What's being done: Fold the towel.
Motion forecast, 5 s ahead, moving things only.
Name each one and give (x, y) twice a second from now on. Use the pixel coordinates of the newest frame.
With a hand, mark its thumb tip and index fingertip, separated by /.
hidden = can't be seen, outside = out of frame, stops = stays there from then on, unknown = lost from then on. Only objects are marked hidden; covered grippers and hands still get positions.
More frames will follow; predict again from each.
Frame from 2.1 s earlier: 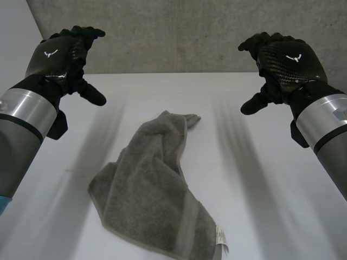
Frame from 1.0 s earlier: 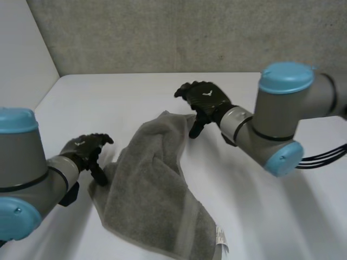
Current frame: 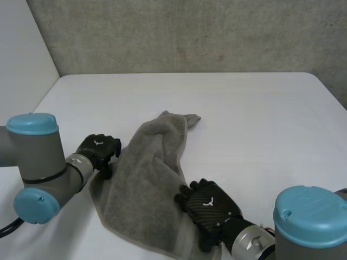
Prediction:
grey towel: (155, 191) (167, 175) (178, 161) (180, 157) (181, 153) (182, 150) (183, 150) (183, 148) (181, 97) (179, 46) (179, 144)
left robot hand: (108, 175)/(118, 155) (112, 169)/(120, 156) (116, 165)/(124, 156) (118, 171)/(131, 153) (121, 176)/(138, 150) (118, 179)/(139, 148) (95, 174)/(110, 152) (88, 156)/(102, 146) (71, 107)/(83, 97) (54, 58)/(63, 47) (84, 162)/(94, 152)
right robot hand: (205, 249)/(177, 200) (222, 192)/(207, 164) (238, 148)/(232, 135) (246, 150)/(238, 138) (253, 153)/(245, 140) (261, 155)/(252, 143) (268, 158)/(260, 146) (273, 152)/(264, 140) (283, 101)/(276, 88) (293, 51)/(289, 36) (264, 155)/(255, 145)

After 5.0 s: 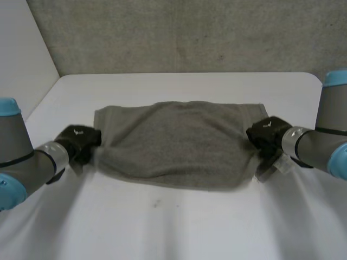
grey towel: (179, 144) (187, 174) (185, 158) (185, 155) (185, 154) (183, 148) (184, 149) (185, 150) (186, 150) stops
left robot hand: (84, 162)/(94, 152) (57, 190)/(74, 176) (82, 152)/(91, 144) (82, 152)/(98, 119) (67, 164)/(83, 138) (69, 172)/(89, 137) (72, 168)/(93, 134) (76, 165)/(97, 131) (81, 162)/(102, 128) (87, 159)/(107, 125) (93, 155)/(112, 122)
right robot hand: (264, 155)/(255, 145) (308, 199)/(297, 190) (272, 146)/(264, 136) (277, 142)/(265, 111) (286, 155)/(277, 137) (279, 162)/(264, 130) (275, 158)/(262, 130) (271, 155)/(261, 129) (267, 150)/(257, 124) (264, 146)/(253, 117) (260, 142)/(249, 110)

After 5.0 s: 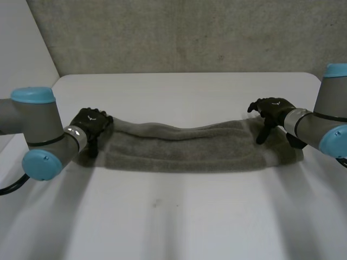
grey towel: (187, 147) (187, 147) (190, 149) (204, 157) (224, 161) (210, 163) (197, 165) (179, 168) (168, 171) stops
left robot hand: (93, 155)/(112, 122) (86, 169)/(103, 143) (79, 182)/(95, 162) (70, 188)/(89, 158) (65, 171)/(89, 122) (97, 173)/(119, 124) (130, 174)/(148, 126) (111, 165)/(126, 113) (101, 166)/(113, 114) (123, 188)/(133, 140) (120, 177)/(129, 125)
right robot hand: (260, 142)/(249, 110) (277, 152)/(266, 129) (297, 160)/(286, 145) (320, 154)/(309, 140) (309, 123)/(302, 111) (282, 152)/(274, 139) (254, 182)/(246, 168) (186, 198)/(174, 184) (152, 202)/(136, 184) (181, 192)/(164, 163) (216, 162)/(202, 119)

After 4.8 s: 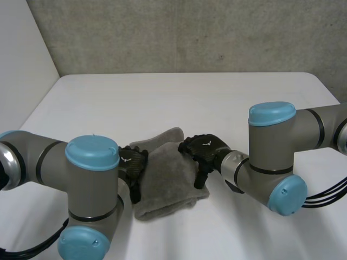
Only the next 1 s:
left robot hand: (136, 201)/(146, 155) (97, 140)/(104, 80) (85, 115)/(88, 48)
right robot hand: (198, 186)/(181, 150) (243, 125)/(235, 72) (265, 101)/(263, 42)

